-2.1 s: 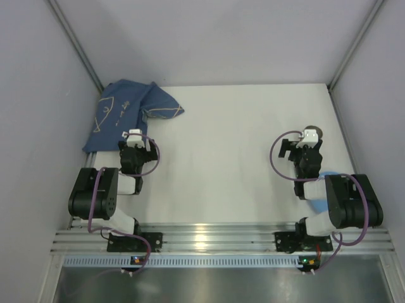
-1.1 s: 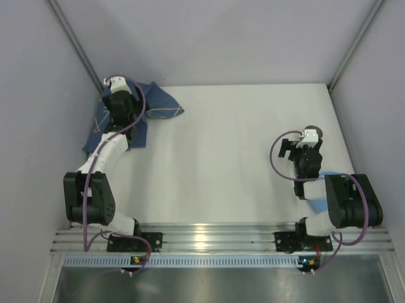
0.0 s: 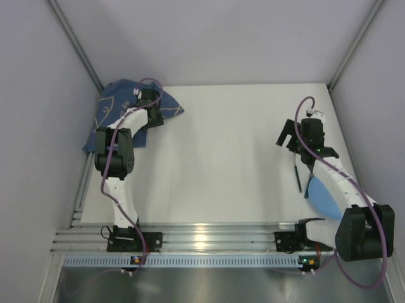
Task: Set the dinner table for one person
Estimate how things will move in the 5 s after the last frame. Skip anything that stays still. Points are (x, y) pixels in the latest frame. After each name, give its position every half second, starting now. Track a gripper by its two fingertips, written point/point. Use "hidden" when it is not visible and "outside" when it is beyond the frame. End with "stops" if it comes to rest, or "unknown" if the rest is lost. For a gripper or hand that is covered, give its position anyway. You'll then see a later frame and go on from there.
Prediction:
blue cloth placemat: (127, 114) (127, 114) (128, 114) (142, 120) (178, 137) (202, 150) (202, 150) (204, 151) (207, 154) stops
metal cup: hidden hidden (311, 137) (311, 137) (311, 137) (311, 137) (311, 137) hidden (311, 137) (310, 137) (302, 135)
robot's left gripper: (144, 129)/(157, 125) (139, 127)/(151, 124) (142, 121)/(142, 121) (181, 126)/(181, 126) (231, 144)/(231, 144) (250, 159)/(271, 157) (168, 147)/(189, 143) (167, 174)/(187, 170) (178, 185)/(199, 180) (183, 180)/(204, 174) (184, 178)/(205, 173)
robot's right gripper: (280, 138)/(301, 146) (279, 146)/(300, 153) (279, 147)/(300, 153) (284, 151)/(305, 159) (292, 154)/(315, 163) (295, 158)/(319, 167) (289, 159)/(312, 167) (288, 139)/(312, 146) (292, 123)/(315, 131) (294, 128)/(314, 136) (295, 135)/(296, 136)

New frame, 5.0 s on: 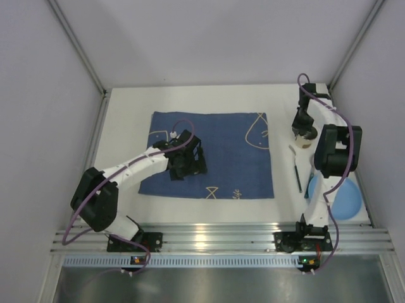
metal cup: (306, 138) (260, 106) (258, 124) stops
green-handled fork: (296, 169) (296, 169) hidden (296, 169) (296, 169) (294, 168) (287, 162) (249, 132) (235, 129) (205, 140) (161, 155)
robot's left gripper: (184, 179)/(204, 174) (181, 171)/(202, 167) (169, 177)/(191, 172) (167, 180)/(190, 176) (178, 185)/(200, 181) (167, 191)/(189, 186) (167, 188)/(189, 183) (200, 157)/(220, 159) (227, 150)/(237, 152) (214, 155)/(216, 155) (158, 171)/(160, 171)
robot's right gripper: (297, 136)/(298, 136) (254, 106)/(255, 106) (243, 125)/(253, 125) (282, 130)/(299, 134) (288, 165)/(302, 170) (292, 172)/(296, 173) (292, 167)/(292, 167) (249, 131)/(250, 132) (231, 136)/(231, 136) (217, 132)/(238, 142) (237, 138)/(257, 148)

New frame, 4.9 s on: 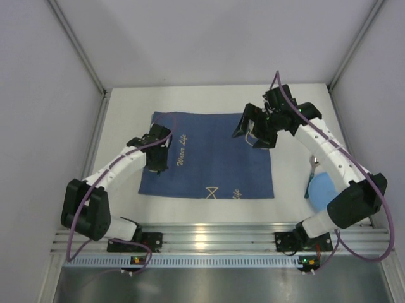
green-handled fork: (161, 153) (161, 162) (161, 166) stops
green-handled spoon: (311, 175) (311, 175) (311, 175) (311, 175) (311, 175) (308, 171) (300, 147) (250, 144) (241, 160) stops
robot's left gripper: (160, 170)/(162, 170) (155, 174)/(161, 174) (152, 165)/(166, 165) (173, 164)/(187, 164) (175, 166)/(189, 167) (173, 158)/(187, 157) (171, 149)/(186, 148) (166, 139)/(181, 139) (169, 136)/(184, 136) (169, 134)/(184, 134) (174, 141)/(188, 141)
robot's right gripper: (234, 136)/(253, 145) (259, 143)/(278, 154) (281, 144)/(302, 156) (303, 159)/(322, 174) (305, 158)/(320, 169) (308, 173)/(311, 176) (305, 149)/(305, 149) (251, 139)/(251, 139) (241, 157)/(242, 157) (237, 156)/(252, 155) (306, 168)/(326, 179)

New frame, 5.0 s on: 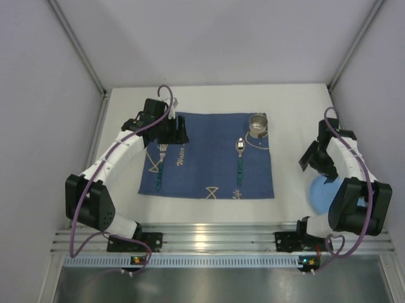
light blue plate: (335, 198) (331, 195) (329, 168) (272, 144) (214, 150) (202, 156) stops
robot's left gripper: (175, 141)/(188, 141) (174, 145)/(187, 145) (171, 144)/(185, 144) (146, 140)/(163, 136) (135, 154)/(152, 149) (133, 155)/(151, 149) (134, 153)/(151, 148) (146, 158)/(162, 157) (145, 151)/(160, 151) (145, 148)/(160, 147) (121, 151)/(141, 146)
robot's right gripper: (306, 171)/(325, 182) (309, 189)/(312, 191) (313, 152)/(313, 153) (200, 113)/(200, 113) (183, 146)/(183, 146) (184, 162)/(185, 162) (180, 172)/(198, 164) (207, 136)/(231, 126) (223, 142)/(247, 133) (231, 139)/(255, 133) (230, 135)/(253, 130)

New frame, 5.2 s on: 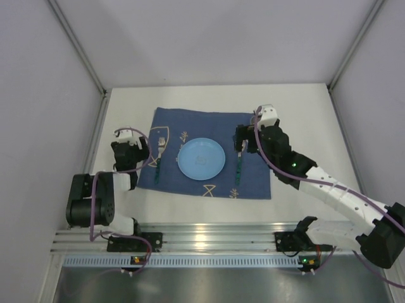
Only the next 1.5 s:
robot's left gripper: (128, 149)/(146, 146) (134, 151)/(154, 150) (133, 147)/(153, 145) (133, 147)/(153, 145)
robot's right gripper: (235, 135)/(258, 131) (262, 141)/(286, 143) (284, 146)/(307, 148) (282, 144)/(304, 144)

